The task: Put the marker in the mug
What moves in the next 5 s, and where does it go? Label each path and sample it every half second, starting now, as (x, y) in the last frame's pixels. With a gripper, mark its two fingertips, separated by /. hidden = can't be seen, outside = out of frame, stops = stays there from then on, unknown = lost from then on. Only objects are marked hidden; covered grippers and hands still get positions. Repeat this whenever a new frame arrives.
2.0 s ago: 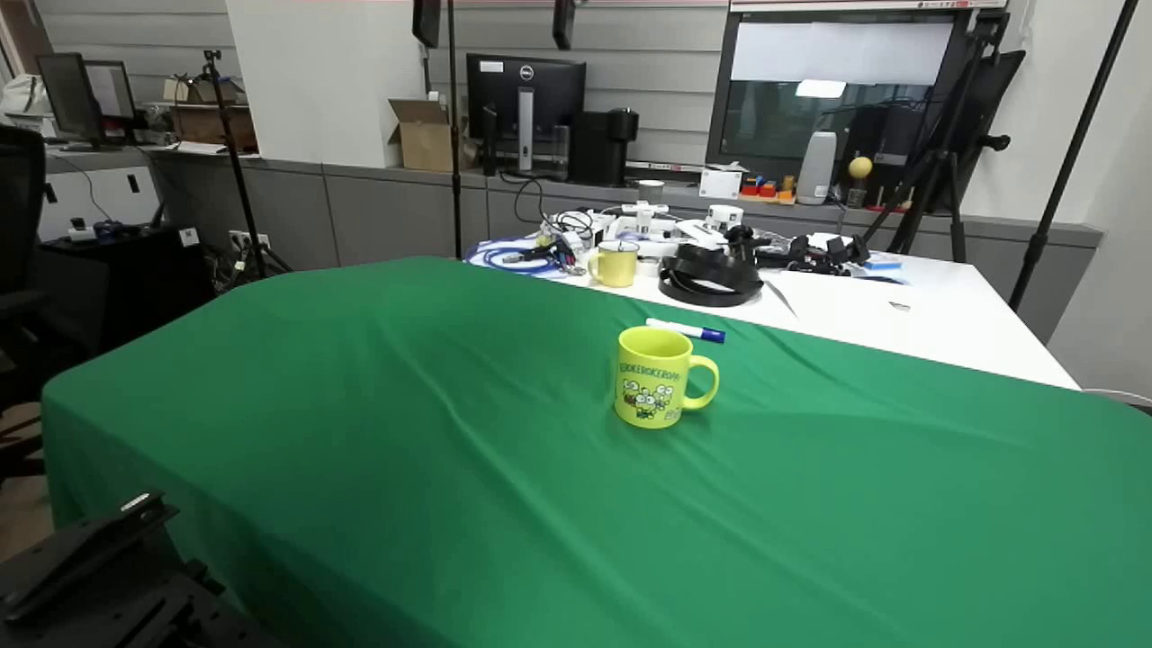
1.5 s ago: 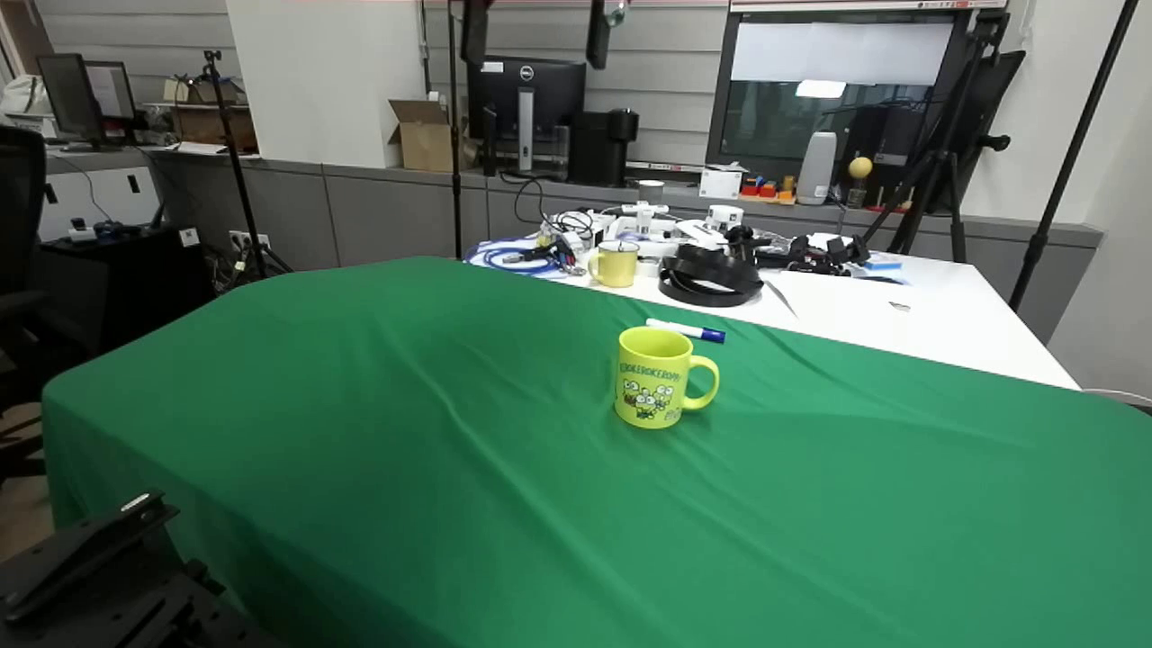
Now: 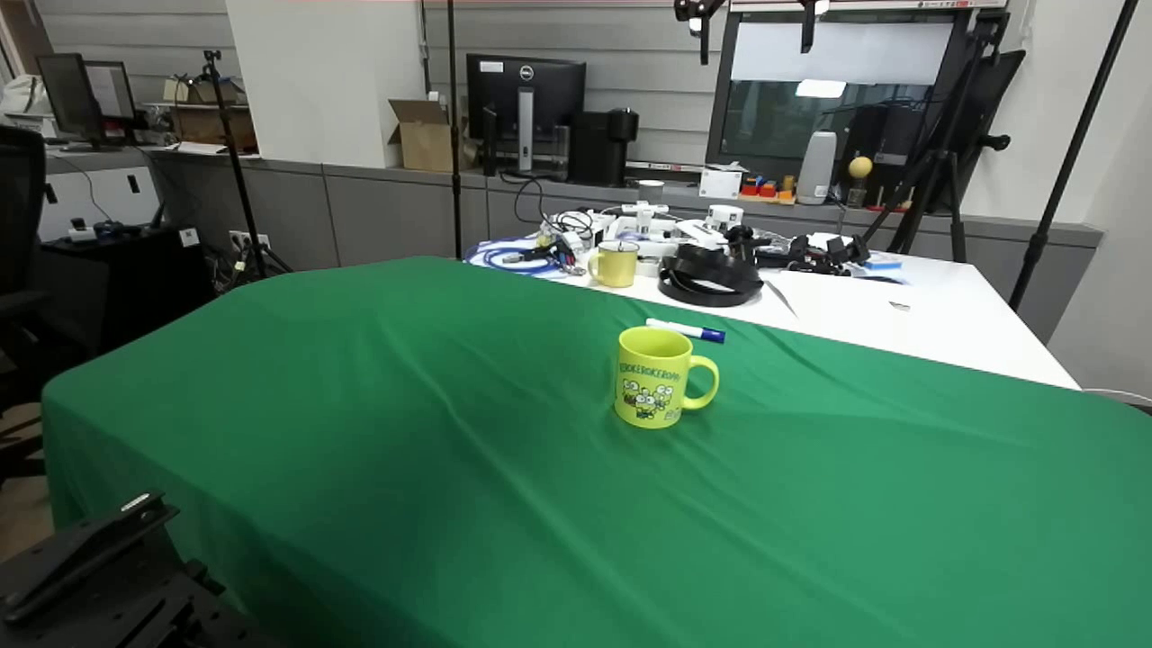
gripper: (803, 50)/(709, 62) (813, 23)/(735, 31) (761, 40)/(706, 40) (766, 41)/(710, 41) (752, 54)/(709, 55) (713, 140)/(699, 147) (685, 204)/(686, 214) (683, 223)/(684, 232) (682, 234)/(682, 245) (677, 266)/(673, 282) (674, 294)/(666, 310)

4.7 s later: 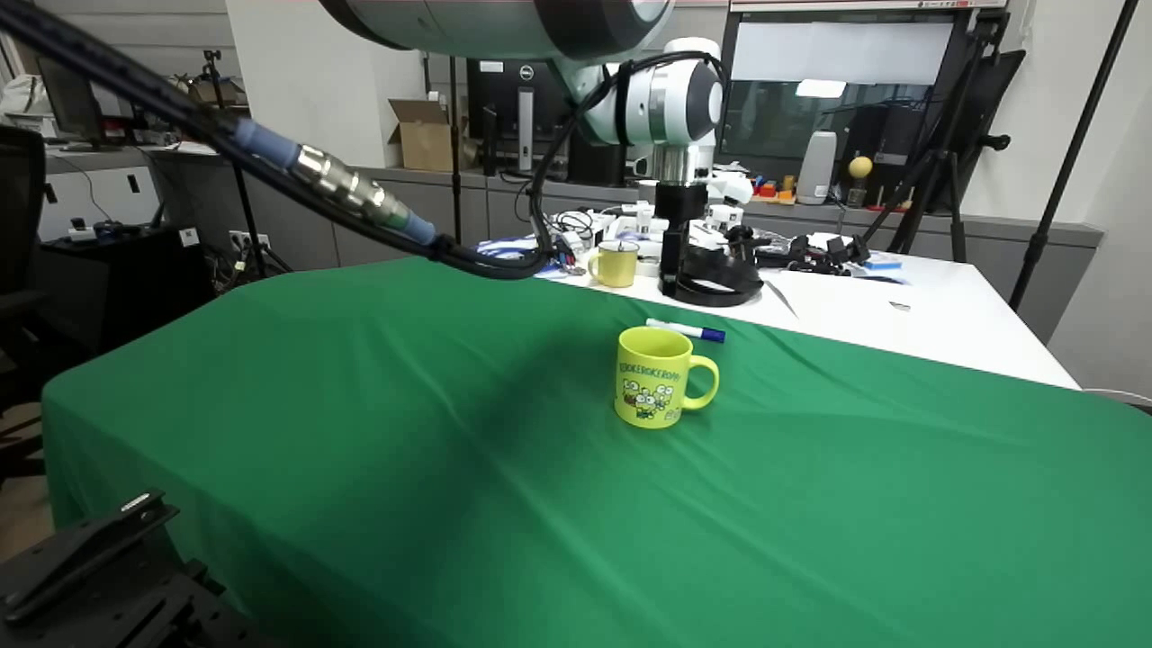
white marker with blue cap: (686, 329) (686, 329) (688, 329) (691, 338) (690, 340) (689, 342) (689, 343) (689, 346) (678, 302) (662, 249) (628, 193)
gripper: (675, 279)/(669, 294) (674, 304)/(665, 321) (674, 325)/(667, 340) (674, 332)/(671, 338) (676, 326)/(676, 326) (682, 320)/(677, 328) (679, 334)/(673, 344) (676, 341)/(674, 344) (682, 317)/(680, 320) (650, 243)/(647, 245) (620, 179)/(617, 178)

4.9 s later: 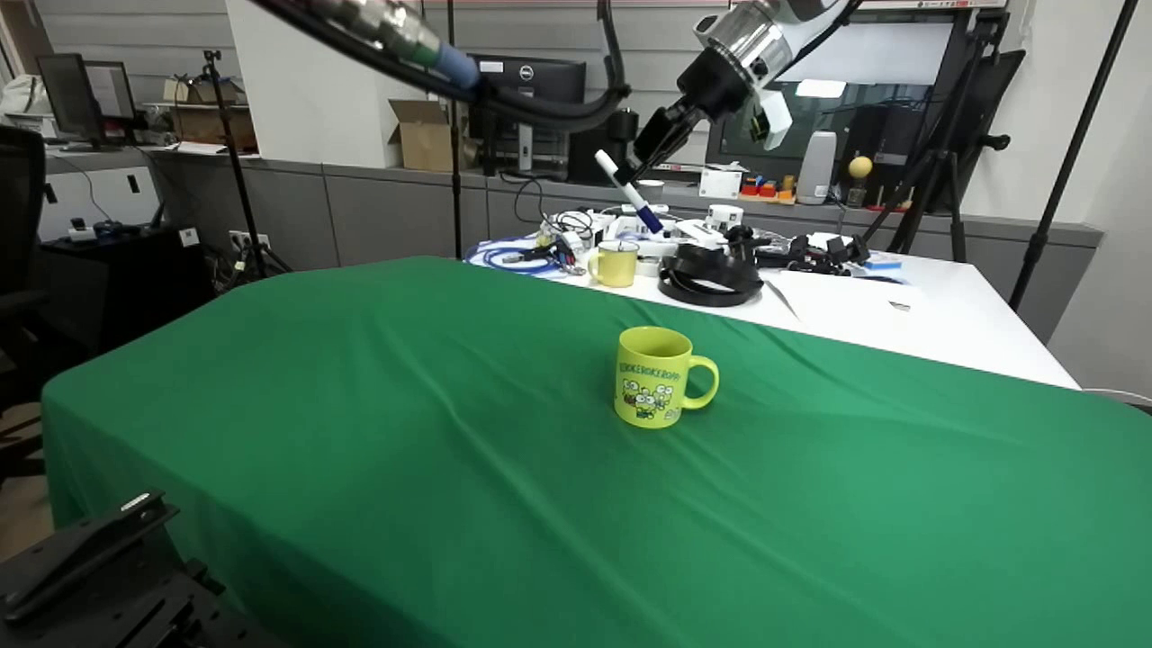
white marker with blue cap: (628, 191) (629, 208) (644, 272) (635, 290) (626, 308) (633, 287) (652, 264) (662, 272) (644, 299) (644, 349) (644, 349)
gripper: (623, 184)/(620, 183) (625, 191)/(622, 188) (642, 257)/(639, 254) (647, 301)/(643, 300) (626, 297)/(622, 296) (629, 275)/(625, 273) (653, 248)/(650, 247) (664, 252)/(661, 252) (643, 288)/(640, 289) (620, 289)/(615, 294) (630, 228)/(628, 234)

